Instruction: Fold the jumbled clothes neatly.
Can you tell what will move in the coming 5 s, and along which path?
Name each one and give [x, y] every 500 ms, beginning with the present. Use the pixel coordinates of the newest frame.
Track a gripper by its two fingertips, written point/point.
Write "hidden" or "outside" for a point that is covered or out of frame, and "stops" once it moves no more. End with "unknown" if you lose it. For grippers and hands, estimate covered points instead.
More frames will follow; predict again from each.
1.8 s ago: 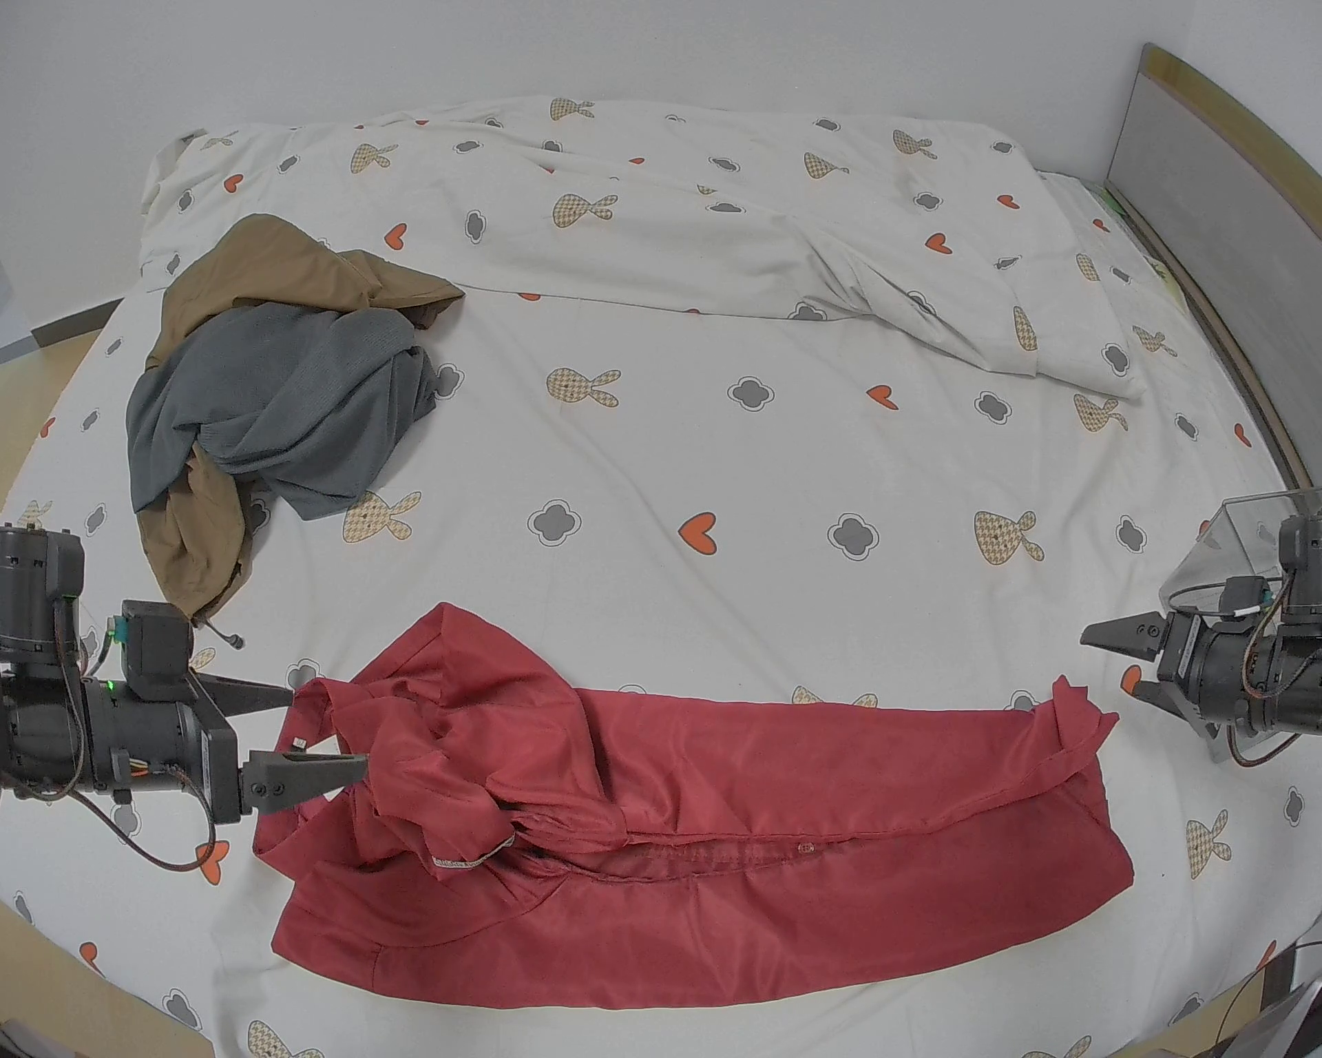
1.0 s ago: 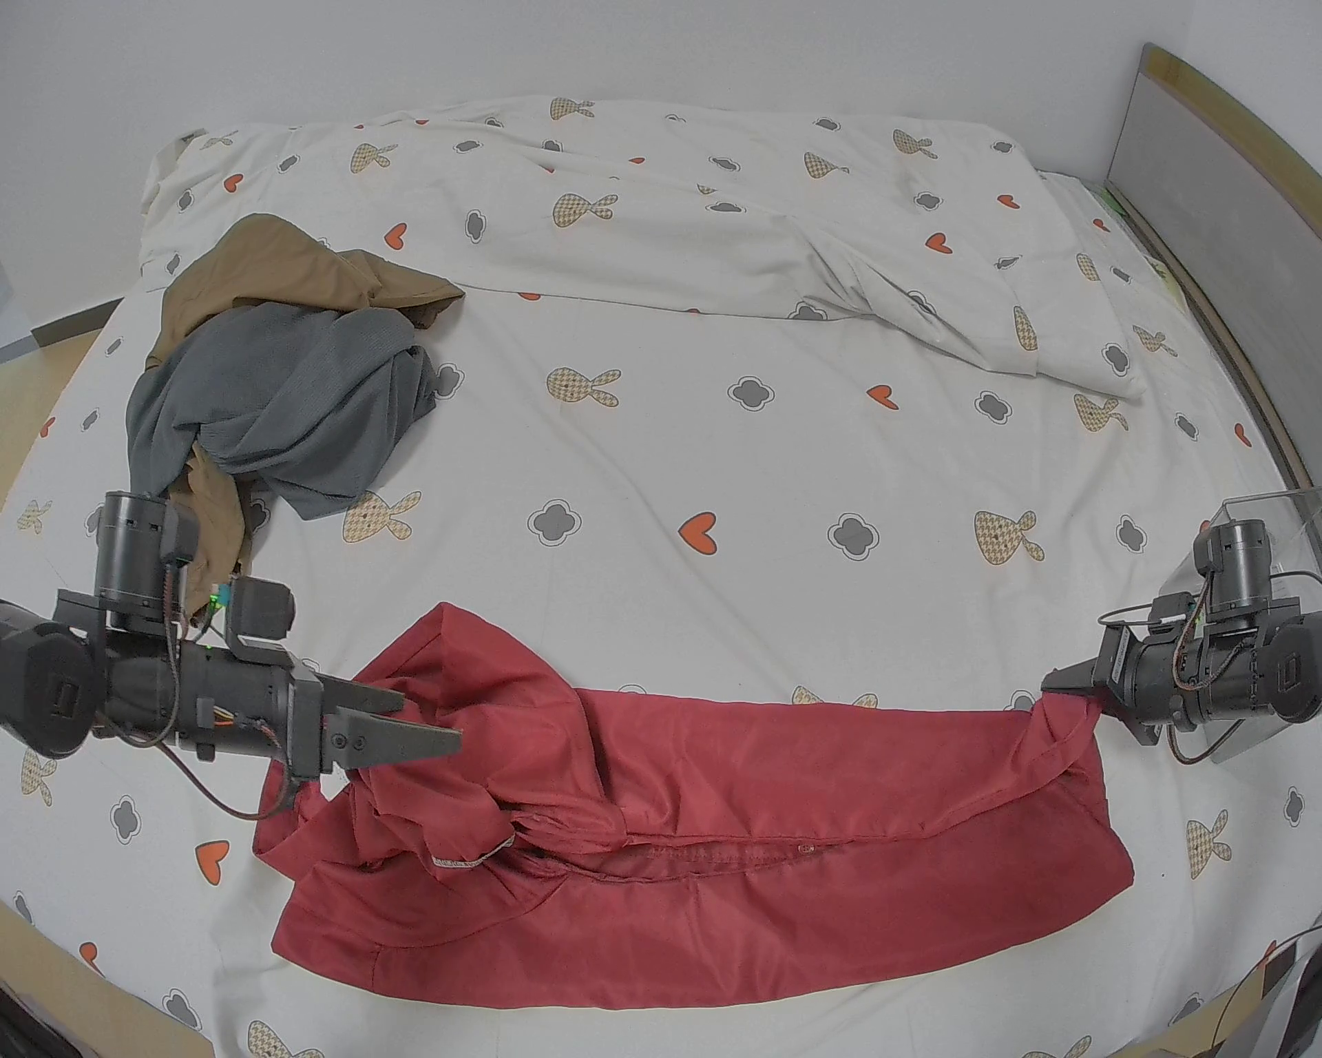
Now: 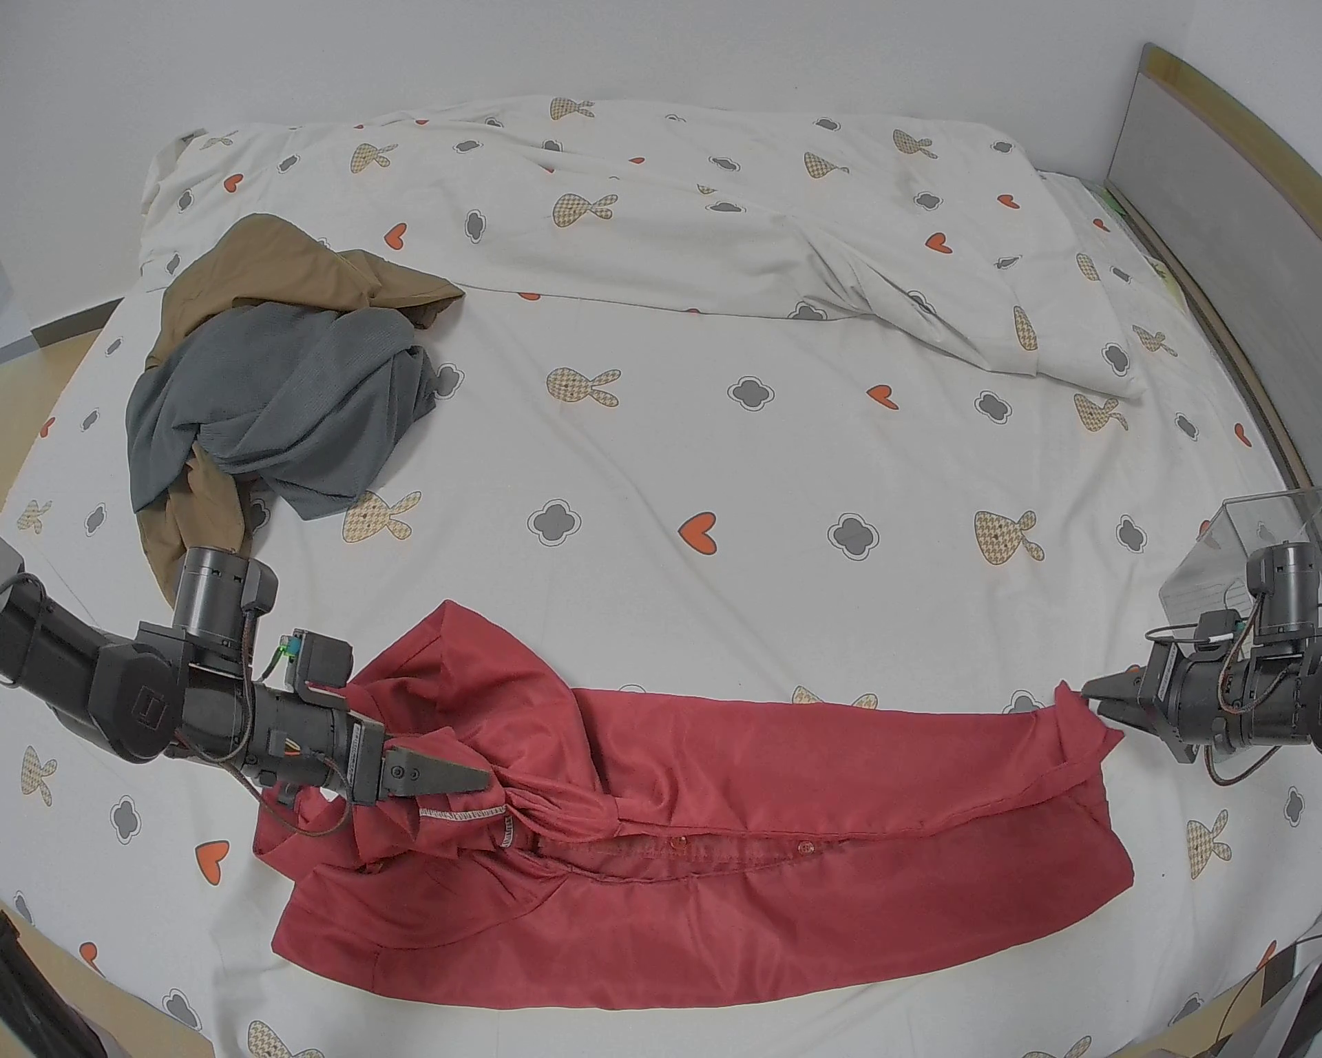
robot's left gripper: [427, 745]/[488, 772] [420, 740]/[481, 776] [404, 703]/[466, 739] [461, 674]/[524, 718] [490, 720]/[553, 752] [469, 735]/[531, 760] stops
robot's right gripper: [1087, 688]/[1104, 709] [1093, 633]/[1135, 693] [1048, 628]/[1093, 688] [941, 625]/[995, 679] [945, 665]/[1013, 708] [1012, 681]/[1082, 718] [1059, 692]/[1126, 733] [1055, 710]/[1110, 756] [1069, 735]/[1072, 738] [1099, 663]/[1102, 666] [1079, 642]/[1116, 691]

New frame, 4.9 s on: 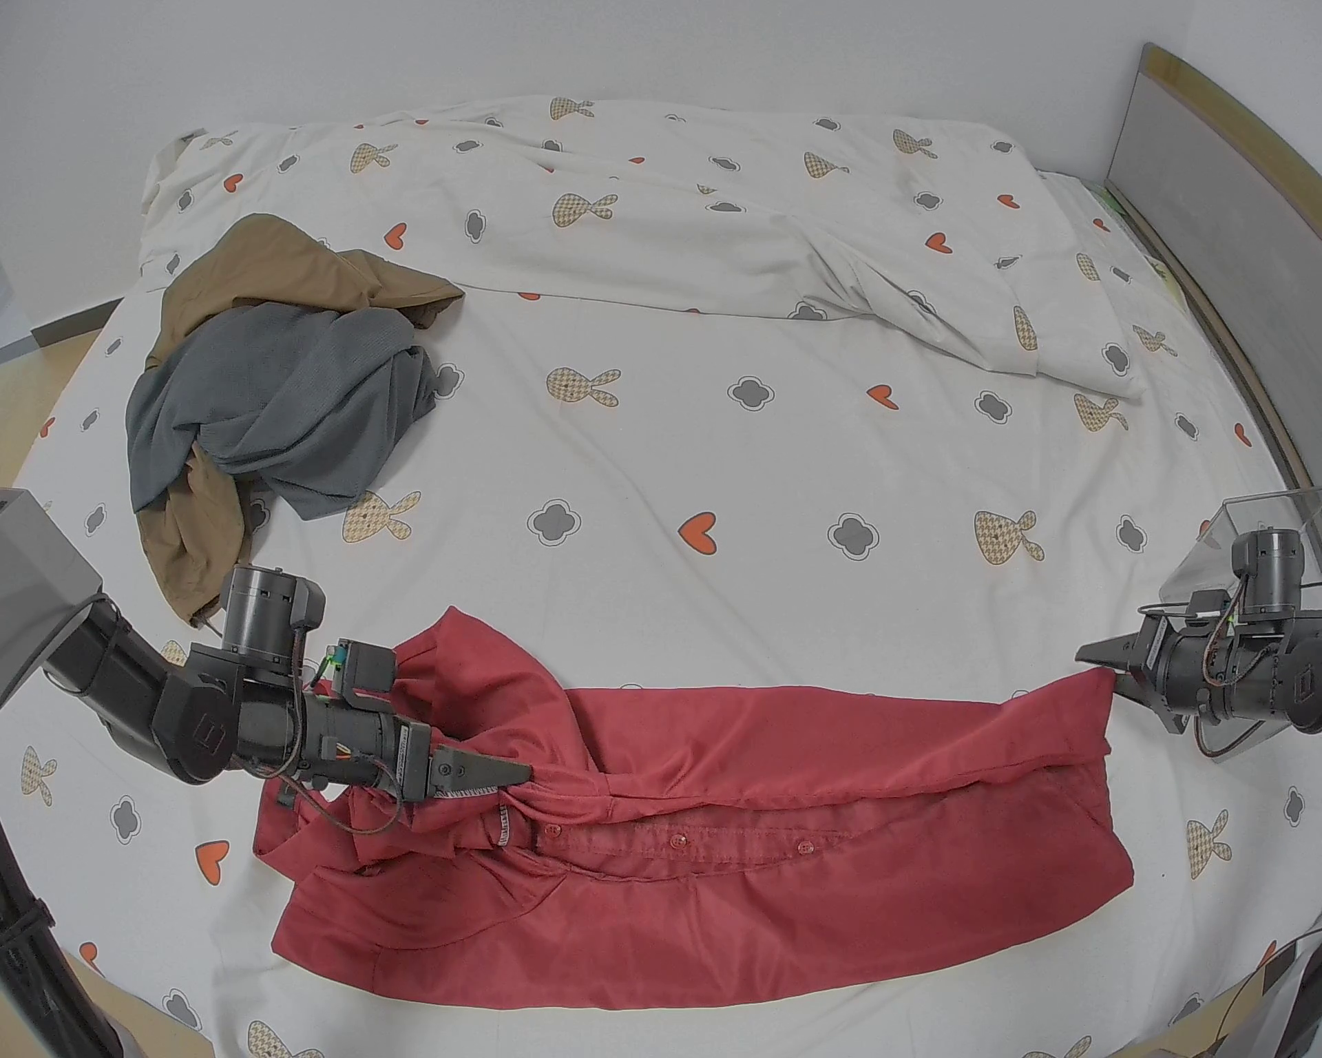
robot's right gripper: [1083, 649]/[1105, 679] [1095, 686]/[1136, 746] [1071, 696]/[1113, 752] [1047, 705]/[1089, 763] [1053, 693]/[1084, 757] [1077, 670]/[1092, 731] [1076, 715]/[1080, 773] [1082, 745]/[1083, 748] [1115, 736]/[1115, 739] [1115, 736]/[1116, 767] [1144, 693]/[1142, 756]

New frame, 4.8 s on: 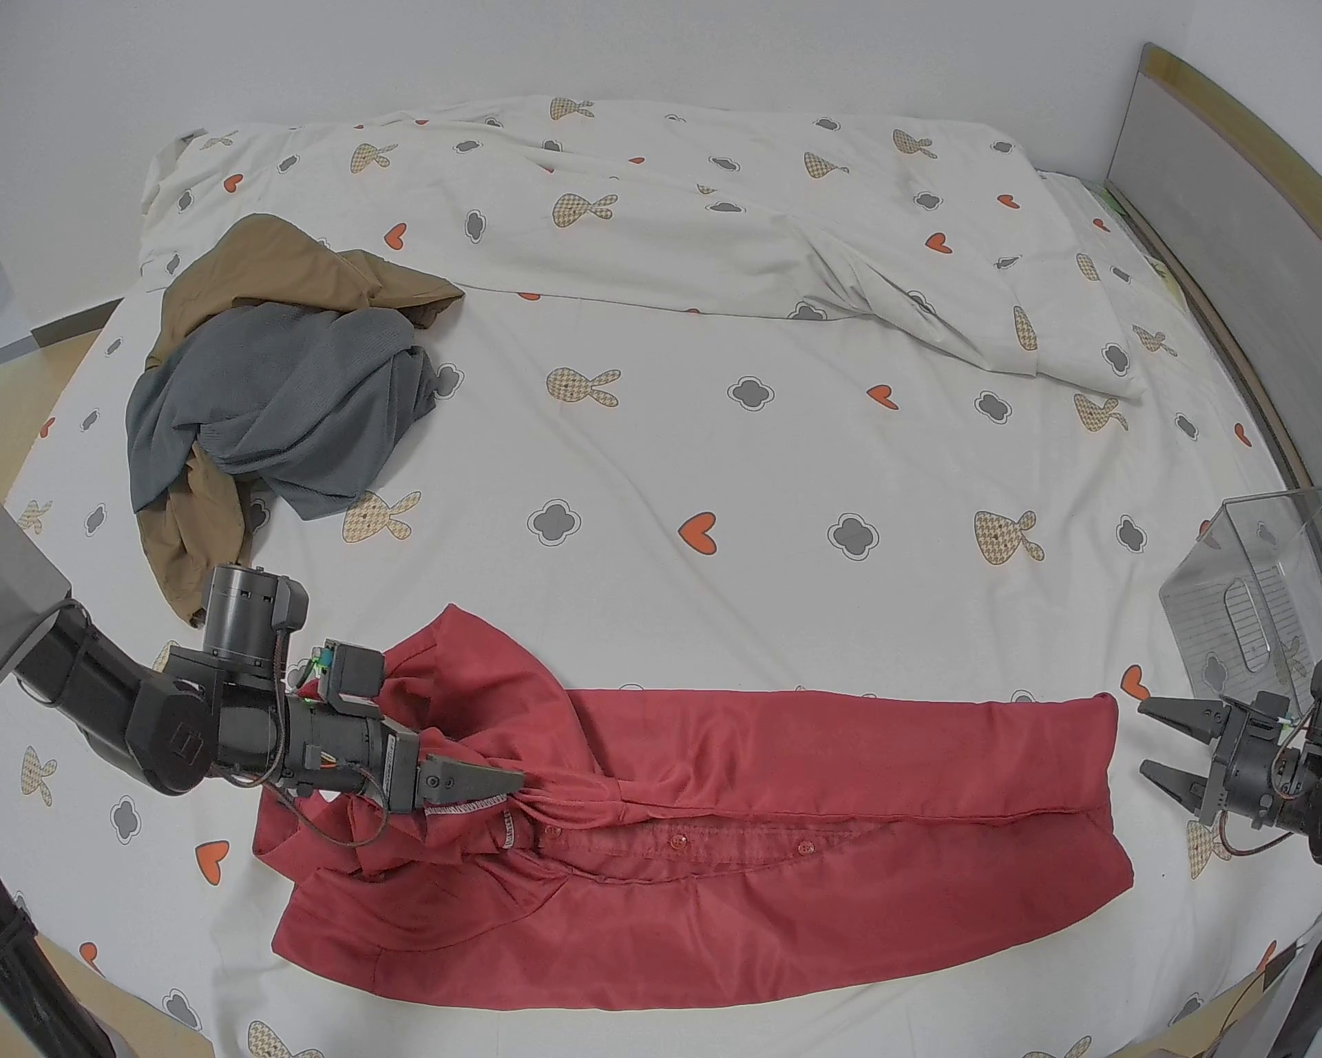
robot's left gripper: [461, 741]/[522, 774] [471, 747]/[533, 788] [438, 727]/[507, 775] [398, 695]/[469, 741] [316, 664]/[397, 754] [337, 736]/[412, 854] [355, 681]/[431, 793] [370, 670]/[443, 776] [357, 672]/[430, 777] [396, 688]/[413, 711] [369, 722]/[373, 728]
robot's right gripper: [1142, 707]/[1143, 769] [1065, 682]/[1058, 746] [1013, 689]/[1017, 751] [1015, 714]/[1021, 774] [1050, 639]/[1041, 702] [1067, 608]/[1047, 667] [1096, 590]/[1065, 645] [1102, 588]/[1068, 642] [1098, 593]/[1064, 646] stops

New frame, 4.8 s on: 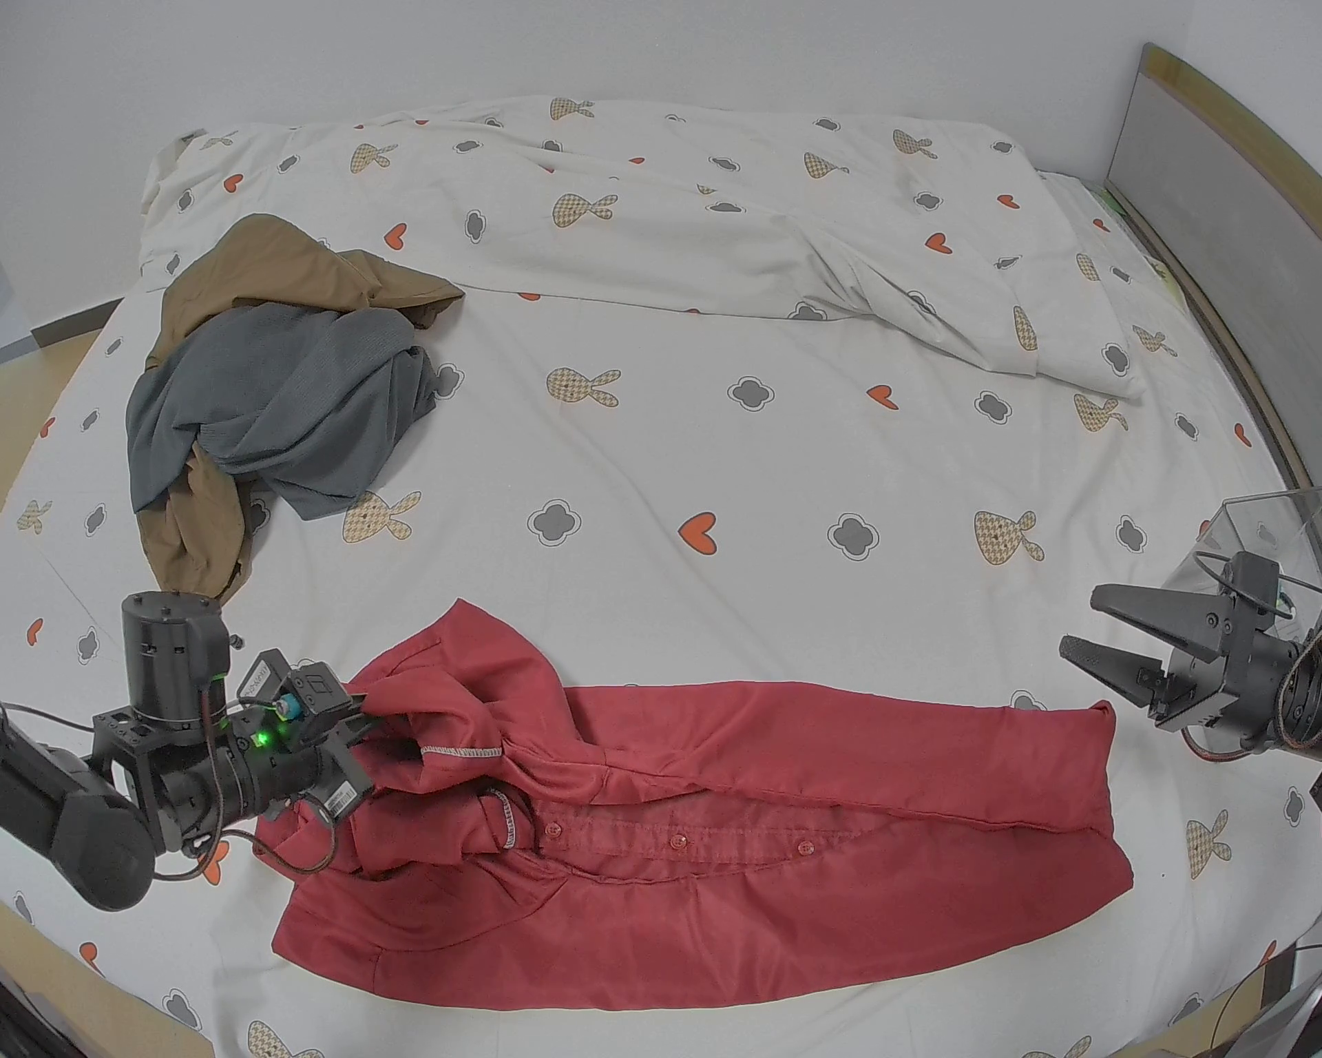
robot's left gripper: [382, 698]/[386, 704] [368, 783]/[373, 790] [371, 830]/[376, 837] [360, 847]/[371, 863] [303, 745]/[394, 869] [297, 653]/[402, 767] [370, 706]/[464, 801] [379, 770]/[469, 859] [364, 769]/[454, 855] [349, 686]/[448, 768] [345, 632]/[455, 719]
robot's right gripper: [1097, 596]/[1062, 649] [1072, 613]/[1045, 668] [1043, 634]/[1024, 693] [1037, 639]/[1021, 697] [1037, 641]/[1020, 699] [1030, 646]/[1016, 704] [1028, 649]/[1015, 706] [998, 680]/[994, 741] [1030, 672]/[1031, 737] [1045, 668]/[1045, 733] [1052, 656]/[1050, 722]

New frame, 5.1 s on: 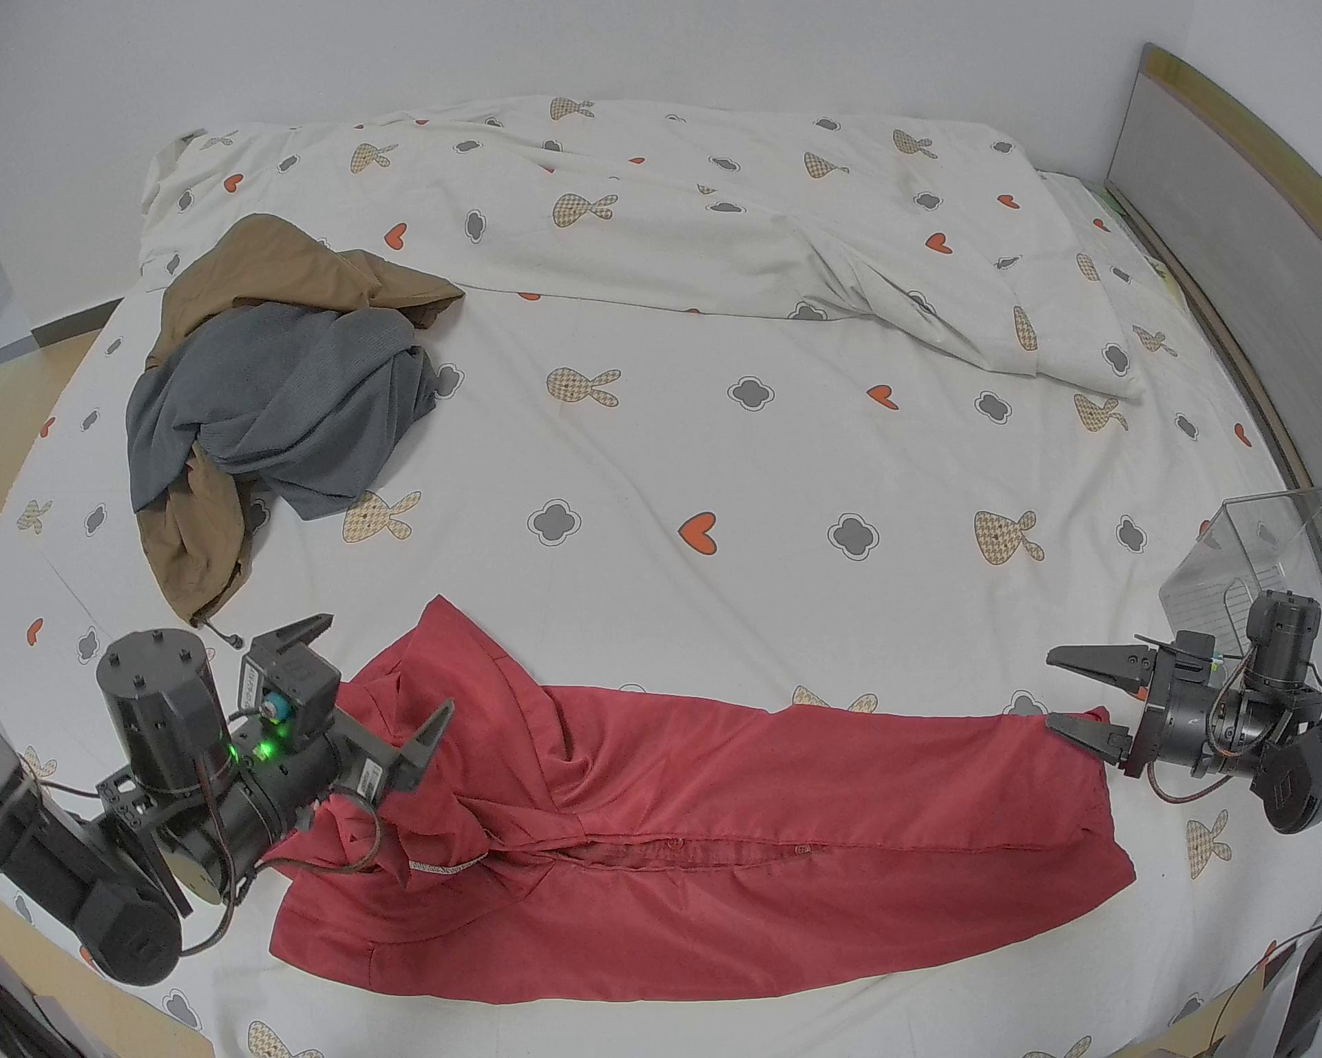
robot's left gripper: [337, 618]/[450, 697] [363, 624]/[456, 652] [355, 571]/[391, 551] [358, 614]/[387, 577] [404, 626]/[436, 593] [430, 635]/[464, 603] [447, 641]/[479, 613] [444, 634]/[446, 632] [390, 640]/[391, 639] stops
robot's right gripper: [1052, 656]/[1050, 721] [1053, 654]/[1051, 720] [1054, 655]/[1051, 720] [1054, 656]/[1052, 721] [1054, 658]/[1052, 723] [1049, 662]/[1047, 727] [1047, 666]/[1045, 729] [1051, 666]/[1049, 730] [1094, 657]/[1091, 723] [1092, 684]/[1095, 743] [1096, 698]/[1100, 756]

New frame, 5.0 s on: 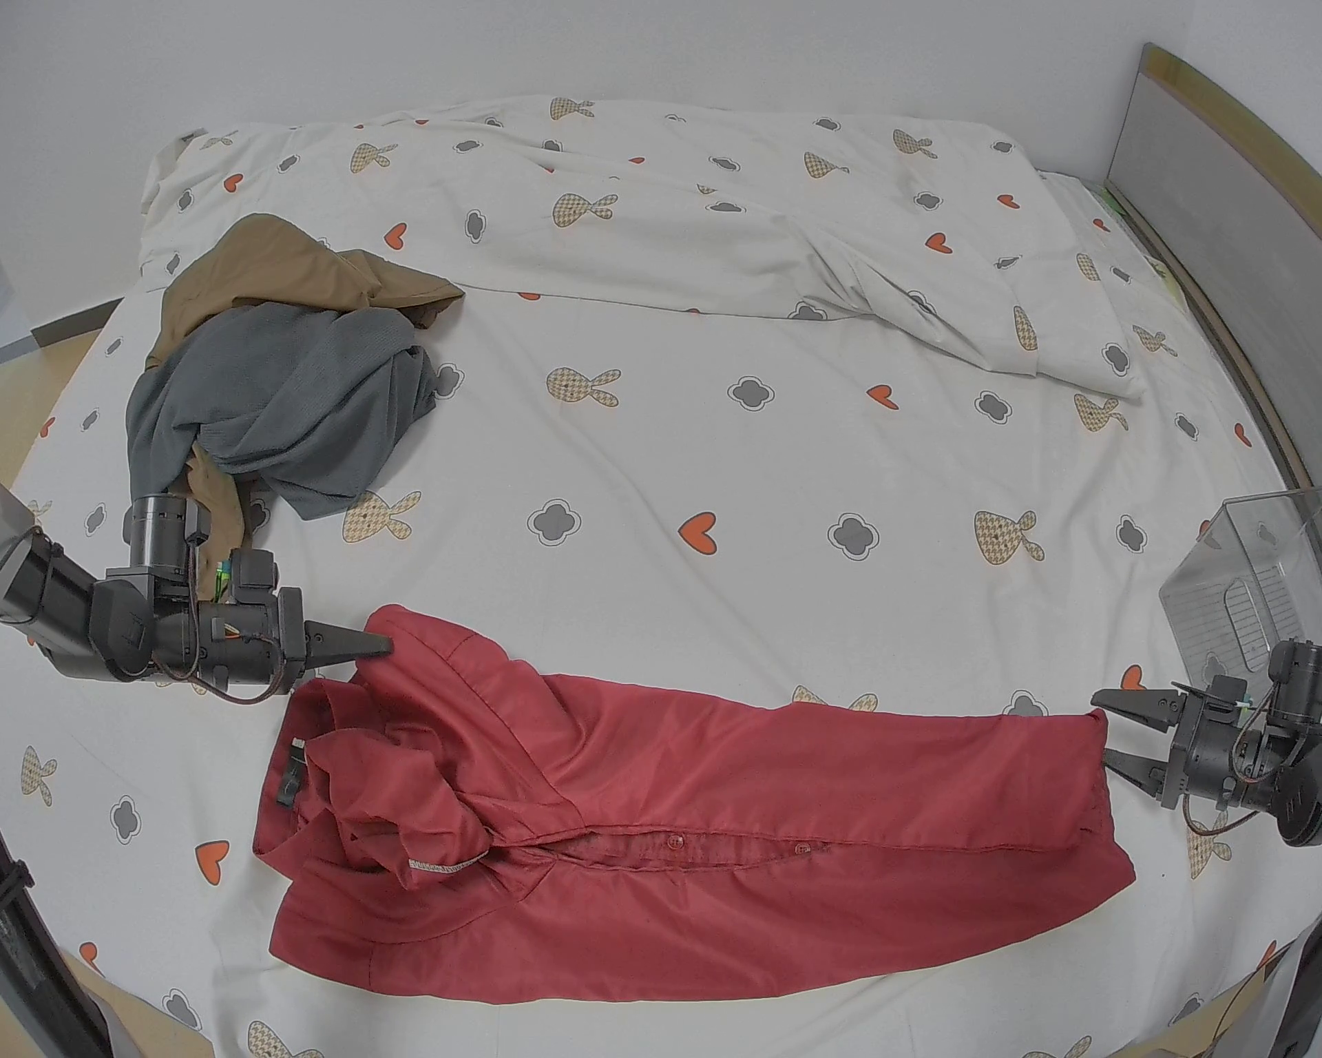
robot's left gripper: [390, 641]/[391, 639] [392, 642]/[393, 641] [389, 643]/[391, 641] [367, 679]/[368, 678] [357, 681]/[359, 679] [318, 703]/[358, 678] [350, 682]/[398, 668] [421, 709]/[473, 704] [435, 730]/[488, 723] [437, 738]/[489, 731] [437, 746]/[490, 740]
robot's right gripper: [1096, 698]/[1100, 756] [1062, 707]/[1066, 739] [1092, 665]/[1092, 669] [1087, 668]/[1087, 672] [1081, 668]/[1083, 695] [1108, 661]/[1110, 719] [1068, 698]/[1068, 745] [1014, 752]/[1033, 803] [1016, 750]/[1035, 802] [1042, 756]/[1046, 769] [1051, 754]/[1052, 758]

